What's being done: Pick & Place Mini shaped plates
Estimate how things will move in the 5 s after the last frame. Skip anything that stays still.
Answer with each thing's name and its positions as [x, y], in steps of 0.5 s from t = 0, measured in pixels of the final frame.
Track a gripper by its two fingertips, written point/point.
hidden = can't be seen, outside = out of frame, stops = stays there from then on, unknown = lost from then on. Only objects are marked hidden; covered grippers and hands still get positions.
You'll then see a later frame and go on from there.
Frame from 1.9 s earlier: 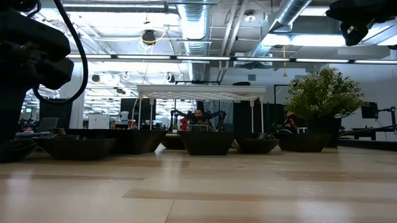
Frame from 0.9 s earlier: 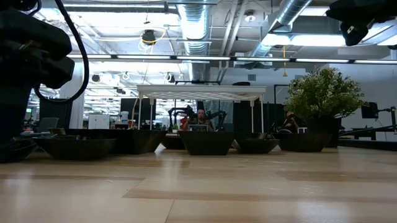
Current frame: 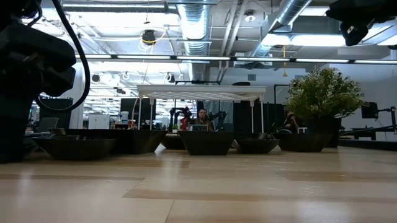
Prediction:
small black teardrop dish: hidden hidden hidden [103, 15] [136, 10] [183, 3] [208, 6] [205, 15] [203, 24] [199, 34] [198, 36]
left gripper: [7, 155]/[17, 147] [6, 154]/[12, 149] [44, 95]/[51, 90] [83, 37]/[89, 32] [131, 13]/[135, 7] [177, 9]/[179, 2] [204, 12]/[205, 5] [201, 18]/[202, 11] [198, 26]/[200, 20] [193, 35]/[196, 29] [193, 37]/[195, 31]
right gripper: [326, 14]/[329, 7] [326, 14]/[329, 7] [326, 10]/[330, 4] [326, 6]/[330, 1] outside outside outside [263, 4]/[264, 1] [230, 11]/[226, 4] [218, 14]/[213, 7] [212, 21]/[206, 14]

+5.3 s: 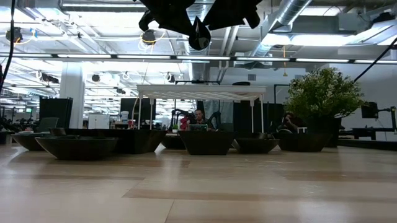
small black teardrop dish: [199, 35] [200, 34] [200, 34] [201, 33] [201, 33] [205, 34] [208, 37] [211, 44] [218, 52] [227, 61] [235, 69]
left gripper: [194, 36]/[196, 30] [194, 36]/[196, 29] [194, 35]/[197, 29] [195, 35]/[197, 28] [195, 35]/[197, 28] [190, 32]/[200, 26] [180, 27]/[192, 20] [152, 38]/[163, 28] [128, 41]/[135, 29] [113, 32]/[115, 17] [102, 22]/[100, 6]
right gripper: [209, 30]/[203, 24] [208, 29]/[203, 24] [208, 28]/[204, 24] [207, 28]/[204, 24] [207, 28]/[204, 24] [209, 31]/[206, 27] [211, 35]/[209, 32] [216, 43]/[214, 40] [225, 52]/[223, 50] [235, 61]/[234, 59] [244, 70]/[243, 68]

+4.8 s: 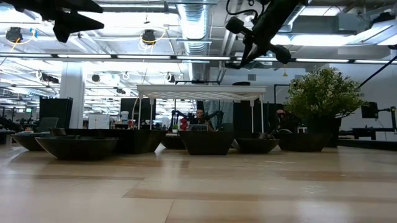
small black teardrop dish: [233, 66] [238, 73] [243, 77] [242, 82] [241, 83] [240, 83] [240, 82] [244, 80] stops
right gripper: [241, 66]/[240, 64] [247, 74]/[246, 71] [252, 77]/[251, 75] [250, 82]/[249, 80] [249, 84]/[248, 82] [249, 84]/[248, 81] [250, 84]/[248, 81] [254, 84]/[250, 81] [249, 82]/[246, 80] [251, 76]/[248, 76] [251, 67]/[248, 66]

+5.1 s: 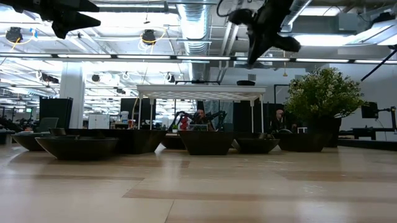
left gripper: [101, 24]/[99, 10] [101, 23]/[100, 9] [101, 21]/[100, 8] [101, 20]/[100, 6] [101, 20]/[100, 4] [102, 19]/[100, 2] [102, 18]/[101, 2] [102, 17]/[101, 1] stops
right gripper: [251, 66]/[248, 64] [270, 55]/[266, 54] [284, 45]/[280, 44] [278, 38]/[274, 36] [298, 51]/[293, 50] [284, 42]/[280, 40] [276, 47]/[271, 45] [267, 53]/[262, 50] [270, 62]/[265, 60] [290, 78]/[286, 77] [330, 86]/[320, 86]

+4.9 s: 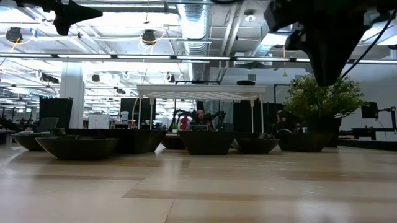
right gripper: [329, 86]/[319, 85] [336, 87]/[324, 86] [341, 90]/[331, 90] [333, 97]/[322, 96] [324, 104]/[313, 103] [321, 111]/[309, 110] [326, 118]/[312, 116] [331, 125]/[315, 123] [333, 130]/[315, 128] [330, 133]/[312, 131] [326, 135]/[310, 133]

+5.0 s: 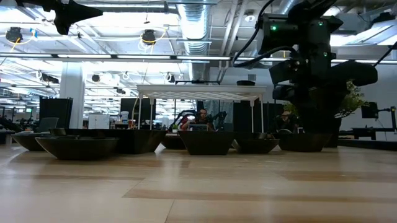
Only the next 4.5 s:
black square bowl: [302, 142] [302, 142] [302, 142] [302, 142] [303, 142] [307, 139] [306, 118] [290, 68] [242, 15] [223, 7]
right gripper: [326, 135]/[310, 133] [325, 137]/[310, 135] [325, 140]/[311, 137] [324, 142]/[311, 139] [321, 142]/[314, 140] [319, 137]/[314, 135] [315, 108]/[311, 107] [299, 59]/[295, 57] [257, 6]/[254, 5] outside

